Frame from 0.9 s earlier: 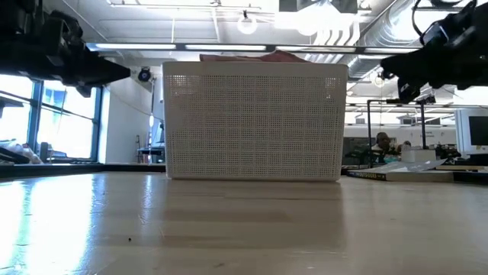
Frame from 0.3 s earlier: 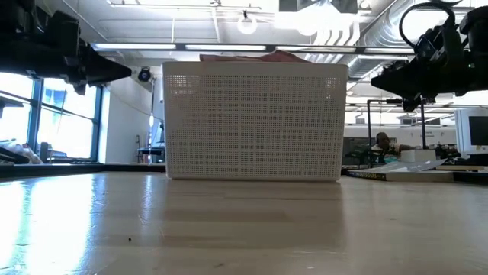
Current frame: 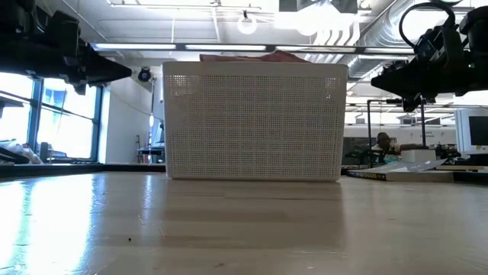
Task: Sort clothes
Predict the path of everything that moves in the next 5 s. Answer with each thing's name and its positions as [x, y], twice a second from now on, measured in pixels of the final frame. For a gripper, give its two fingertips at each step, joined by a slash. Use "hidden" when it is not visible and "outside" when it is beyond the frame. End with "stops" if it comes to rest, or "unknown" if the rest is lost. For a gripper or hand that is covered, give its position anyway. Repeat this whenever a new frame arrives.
robot's left gripper: [132, 72]/[132, 72] [130, 66]/[130, 66] [130, 71]/[130, 71] [130, 74]/[130, 73] [130, 76]/[131, 76] [121, 63]/[121, 63] stops
robot's right gripper: [366, 96]/[366, 96] [390, 69]/[390, 69] [413, 60]/[413, 60] stops

